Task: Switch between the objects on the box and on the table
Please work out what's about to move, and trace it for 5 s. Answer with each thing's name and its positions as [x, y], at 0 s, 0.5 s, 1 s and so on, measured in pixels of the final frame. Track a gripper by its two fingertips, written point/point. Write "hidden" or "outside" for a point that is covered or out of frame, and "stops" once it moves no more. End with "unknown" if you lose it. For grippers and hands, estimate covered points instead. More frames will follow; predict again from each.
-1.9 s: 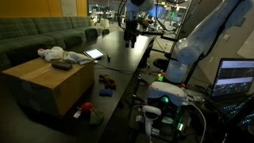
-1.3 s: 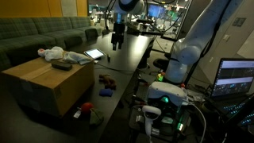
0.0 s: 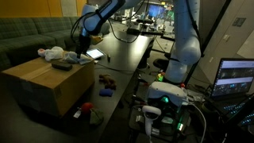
white cloth: [77, 58] [77, 58] [78, 57] [79, 56] [83, 55] [99, 54] [116, 59] [120, 68] [119, 72] [118, 77] [118, 77]
gripper: [85, 54]/[79, 58] [81, 54]/[75, 59] [81, 56]/[76, 60] [78, 58]/[76, 59] [83, 53]/[82, 54] [102, 53]/[101, 53] [117, 59]/[116, 60] [121, 66]/[120, 66] [120, 70]/[118, 71] [120, 69]/[115, 71] [115, 69]/[108, 72]

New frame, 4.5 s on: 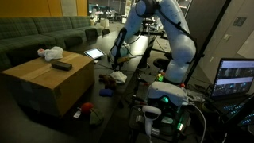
brown plush toy: [108, 81] [108, 81] [108, 81] [108, 81] [108, 82] [109, 81] [110, 78] [111, 68] [104, 56] [91, 52] [82, 55]
gripper: [120, 70]/[115, 71] [115, 69]/[109, 71] [110, 74]/[103, 76] [110, 77]/[104, 80] [110, 80]/[105, 83] [109, 80]/[106, 82] [110, 78]/[109, 79] [111, 68]/[110, 69] [103, 54]/[102, 55] [88, 47]/[87, 48] [79, 51]/[78, 52]

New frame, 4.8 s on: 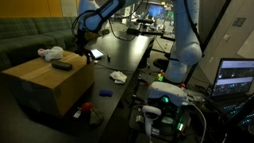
brown plush toy: [84, 53] [80, 57] [77, 56] stops
white and pink plush toy: [51, 53] [51, 53] [51, 53] [51, 53] [51, 53] [51, 53] [50, 53] [50, 53] [49, 53] [48, 52] [48, 44]
gripper: [82, 49]/[80, 50] [77, 55]/[76, 55] [77, 55]/[74, 57] [76, 49]/[69, 53] [69, 43]/[62, 47] [60, 45]/[54, 50] [60, 49]/[54, 55] [61, 52]/[56, 57] [59, 53]/[56, 56] [57, 53]/[56, 53] [55, 45]/[55, 45]

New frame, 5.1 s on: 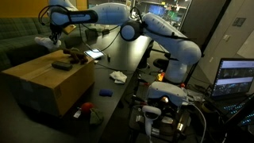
white and pink plush toy: [48, 43] [65, 37] [83, 38] [94, 46] [102, 57] [109, 70] [111, 79] [109, 82] stops
gripper: [56, 44]/[56, 44] [72, 36]/[72, 36] [88, 37]/[88, 37] [99, 44]/[99, 44] [106, 54]/[106, 54] [113, 69]/[113, 69] [115, 80]/[115, 81] [112, 85]/[112, 85] [112, 83]/[111, 84] [112, 83]/[108, 86] [110, 84]/[105, 88]

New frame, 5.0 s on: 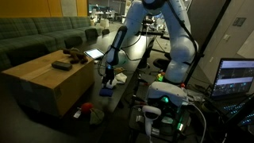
blue sponge: [106, 93] [106, 93] [106, 93] [106, 93] [106, 93] [106, 93] [106, 93] [106, 93] [106, 92] [106, 91] [107, 87]
gripper: [110, 84]/[105, 88] [111, 89]/[107, 93] [111, 92]/[108, 96] [110, 92]/[108, 96] [109, 89]/[107, 94] [109, 87]/[108, 92] [109, 89]/[107, 94] [108, 89]/[107, 95] [108, 90]/[106, 95] [108, 91]/[107, 94] [110, 90]/[110, 91]

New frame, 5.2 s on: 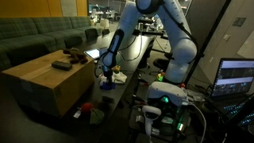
blue sponge: [108, 86] [103, 75] [99, 64] [84, 58] [68, 56] [56, 63] [53, 66] [49, 69] [48, 71] [51, 71] [52, 71]
gripper: [111, 88]/[111, 89] [110, 80]/[110, 81] [102, 67]/[102, 68] [87, 58]/[86, 59] [70, 60]/[69, 61] [57, 67]/[56, 68] [51, 73]/[49, 74] [50, 72]/[46, 74] [51, 65]/[41, 69] [54, 59]/[42, 64] [61, 62]/[51, 67]

